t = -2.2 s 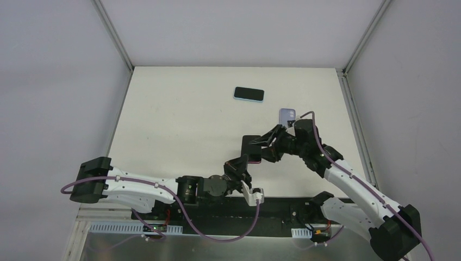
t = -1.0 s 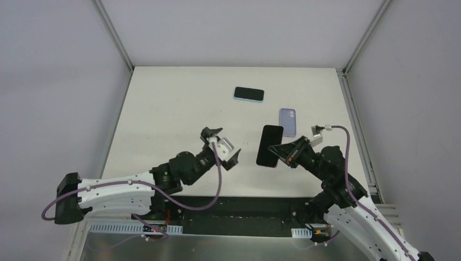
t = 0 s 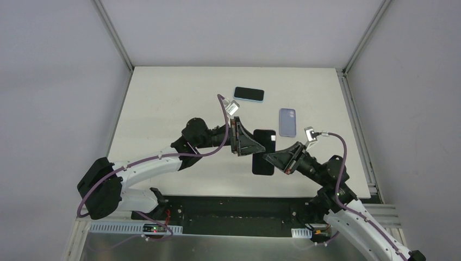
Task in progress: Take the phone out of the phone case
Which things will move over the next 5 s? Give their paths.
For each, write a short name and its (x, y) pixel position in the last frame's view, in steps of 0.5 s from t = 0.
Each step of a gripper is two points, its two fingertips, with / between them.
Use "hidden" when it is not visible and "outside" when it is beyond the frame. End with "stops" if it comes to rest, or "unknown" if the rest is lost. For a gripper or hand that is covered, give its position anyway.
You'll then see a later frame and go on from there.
black phone with pink edge: (264, 152) (263, 152) (228, 129) (204, 130) (197, 128) (199, 124) (199, 126) (204, 130) stops
robot's left gripper: (263, 143)/(265, 147) (266, 142)/(266, 143) (229, 120)/(230, 120) (199, 114)/(199, 114) (201, 115)/(201, 115) (201, 117)/(202, 117) (201, 119)/(202, 119) (199, 120)/(202, 119) (195, 120)/(199, 119) (197, 118)/(209, 117) (190, 141)/(202, 139)
robot's right gripper: (263, 154)/(263, 154) (262, 154)/(262, 154) (268, 152)/(276, 152) (269, 156)/(283, 163) (269, 157)/(283, 164) (268, 158)/(283, 165) (269, 158)/(284, 164) (272, 158)/(287, 165) (272, 159)/(288, 165) (269, 142)/(285, 151) (271, 101)/(277, 108)

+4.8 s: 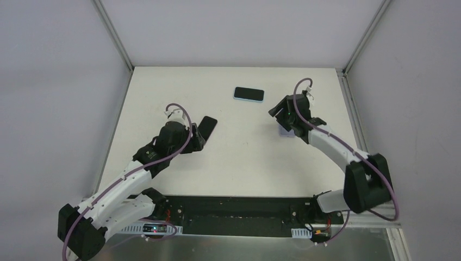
robot's left gripper: (191, 141)/(204, 140) (190, 145)/(201, 143) (191, 147)/(201, 144) (192, 147)/(202, 144) (193, 149)/(203, 146) (194, 150)/(203, 148) stops
robot's right gripper: (271, 111)/(279, 119) (268, 84)/(271, 89) (271, 72)/(272, 77) (263, 83)/(264, 89) (260, 91)/(262, 97) (247, 99)/(259, 111) (240, 99)/(258, 103) (240, 104)/(258, 105) (238, 105)/(256, 105) (239, 106)/(256, 106) (247, 107)/(250, 107)

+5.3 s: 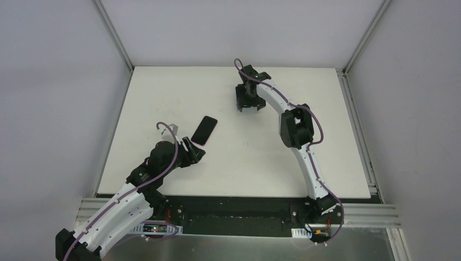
robot's left gripper: (195, 153)/(204, 151) (195, 153)/(204, 150) (195, 154)/(204, 151) (195, 154)/(204, 152) (196, 156)/(205, 153) (199, 152)/(208, 149) (199, 150)/(208, 147) (199, 150)/(208, 147) (198, 150)/(207, 146) (211, 114)/(229, 109) (230, 103)/(248, 104)
robot's right gripper: (242, 111)/(258, 109) (238, 110)/(256, 109) (235, 106)/(253, 106) (241, 108)/(259, 109) (260, 65)/(261, 71) (252, 68)/(252, 72) (249, 76)/(250, 82) (244, 82)/(245, 88) (238, 94)/(240, 101) (253, 85)/(258, 101) (273, 122)/(280, 136)

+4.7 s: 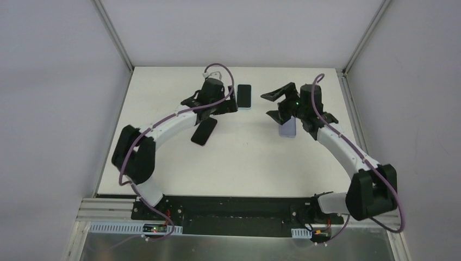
phone in light blue case: (244, 97) (244, 97) (244, 97) (244, 97) (244, 97) (244, 97) (244, 97) (245, 97) (246, 99) (246, 113) (247, 122)
robot's left gripper: (219, 108)/(238, 106) (234, 103)/(251, 104) (234, 103)/(250, 101) (238, 103)/(251, 101) (235, 106)/(249, 103) (231, 99)/(240, 95) (236, 102)/(243, 98) (238, 102)/(241, 100) (238, 103)/(240, 102) (238, 117)/(239, 117) (238, 149)/(239, 149)
robot's right gripper: (262, 96)/(267, 111) (277, 125)/(284, 137) (272, 127)/(282, 141) (272, 113)/(279, 127) (266, 89)/(271, 102) (258, 93)/(261, 100) (252, 98)/(255, 104) (251, 102)/(253, 105) (250, 106)/(252, 109) (249, 121)/(251, 123) (245, 144)/(248, 147)

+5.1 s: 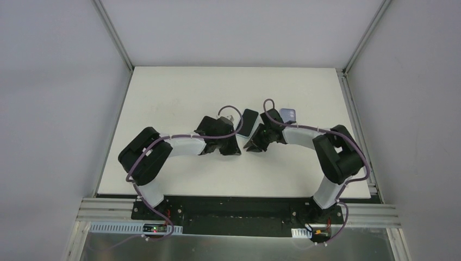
phone in light blue case: (247, 123) (247, 123) (247, 124) (249, 128) (251, 143) stops
robot's left gripper: (238, 152)/(239, 151) (228, 137)/(237, 134) (239, 127)/(245, 124) (242, 132)/(245, 132) (244, 151)/(247, 150) (227, 153)/(239, 152) (203, 162)/(222, 156) stops
robot's right gripper: (245, 147)/(248, 149) (252, 136)/(261, 146) (249, 124)/(255, 131) (253, 131)/(257, 135) (257, 145)/(261, 149) (264, 136)/(281, 145) (251, 145)/(271, 147) (244, 150)/(264, 146) stops

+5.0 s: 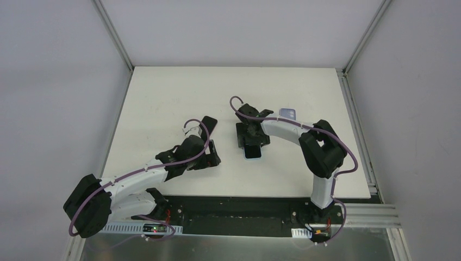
phone in light blue case: (252, 143) (253, 145) (256, 155) (258, 167) (254, 169) (249, 168) stops
robot's left gripper: (202, 163)/(220, 160) (202, 163)/(220, 160) (204, 157)/(221, 154) (221, 141)/(232, 143) (232, 153)/(243, 157) (234, 155)/(244, 158) (236, 155)/(244, 158) (239, 156)/(244, 158) (240, 155)/(245, 157) (242, 156)/(244, 157) (239, 154)/(241, 155)
robot's right gripper: (244, 147)/(261, 145) (245, 147)/(260, 145) (250, 152)/(265, 148) (253, 176)/(266, 166) (244, 177)/(257, 165) (240, 175)/(253, 163) (239, 176)/(253, 164) (239, 176)/(253, 165) (239, 176)/(252, 165) (238, 177)/(252, 165) (234, 178)/(251, 164)

